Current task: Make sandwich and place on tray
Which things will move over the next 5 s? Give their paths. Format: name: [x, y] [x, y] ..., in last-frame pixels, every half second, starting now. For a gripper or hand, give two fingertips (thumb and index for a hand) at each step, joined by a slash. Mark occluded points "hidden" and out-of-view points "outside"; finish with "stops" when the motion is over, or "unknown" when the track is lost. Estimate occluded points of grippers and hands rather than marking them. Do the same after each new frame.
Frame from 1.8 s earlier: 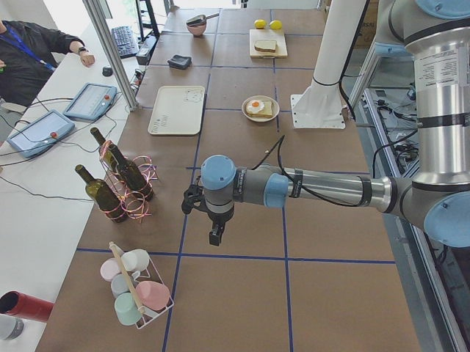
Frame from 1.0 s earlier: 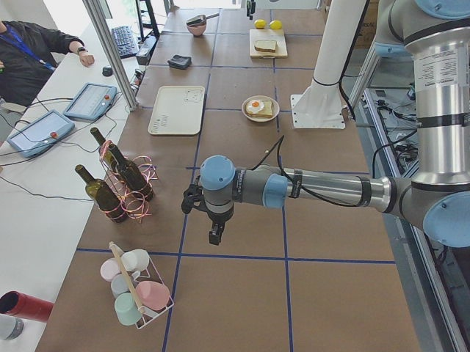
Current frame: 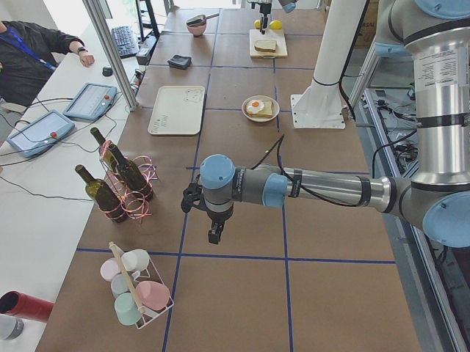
plain bread slice: [265, 45] [265, 45] [265, 46] [266, 46] [266, 46] [264, 47] [258, 53] [247, 67] [251, 82] [256, 95] [260, 103]
robot's right gripper: [265, 37]/[263, 35] [264, 43]/[262, 41] [264, 44]/[263, 42] [265, 45]/[264, 44] [265, 45]/[264, 45] [265, 43]/[265, 43] [255, 47]/[255, 47] [245, 64]/[245, 64] [250, 85]/[250, 86] [257, 97]/[257, 97] [257, 98]/[257, 98]

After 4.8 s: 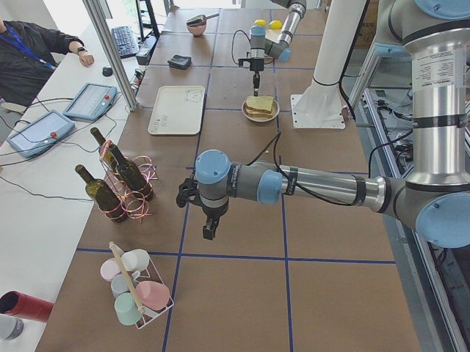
plain bread slice: [260, 103] [260, 103] [260, 103] [260, 103] [260, 103] [260, 103] [260, 103] [260, 103] [260, 103] [259, 102] [251, 100]
round white plate: [260, 109] [260, 109] [260, 109] [260, 109] [260, 109] [260, 109] [260, 109] [260, 109] [260, 109] [259, 107] [251, 105]
bread slice with fried egg: [259, 109] [259, 109] [259, 109] [259, 109] hidden hidden hidden hidden [259, 109] [258, 107] [250, 105]
robot's left gripper: [212, 235]/[221, 212] [212, 235]/[221, 211] [205, 225]/[215, 203] [184, 199]/[198, 179] [195, 171]/[209, 154] [215, 145]/[223, 129] [243, 130]/[245, 115] [257, 127]/[256, 115] [260, 127]/[259, 118] [260, 123]/[260, 122] [256, 116]/[256, 115]
robot's right gripper: [257, 98]/[257, 98] [252, 93]/[251, 93] [232, 77]/[233, 74] [219, 52]/[218, 46] [227, 23]/[223, 16] [239, 13]/[236, 7] stops

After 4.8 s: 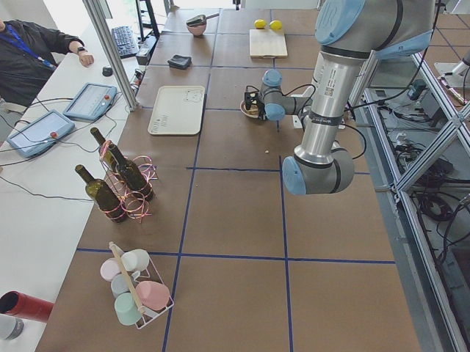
plain bread slice: [258, 101] [233, 97] [207, 93] [181, 89] [176, 96] [173, 101] stops
round white plate: [258, 106] [233, 102] [207, 98] [182, 94] [176, 101] [173, 107] stops
bread slice with fried egg: [258, 106] [232, 102] [207, 98] [181, 94] [176, 101] [173, 107] stops
human hand on the right: [81, 62]/[87, 67] [75, 58]/[79, 62] [69, 53]/[71, 57] [63, 49]/[63, 52] [41, 26]/[40, 25] [25, 10]/[23, 6] stops
robot's left gripper: [259, 119]/[259, 118] [241, 109]/[241, 108] [212, 103]/[211, 103] [185, 107]/[185, 106] [176, 115]/[176, 114] [176, 119]/[175, 115] [174, 115]/[175, 99] [190, 124]/[195, 108] [196, 169]/[206, 152] [219, 223]/[228, 202] [232, 245]/[239, 220]

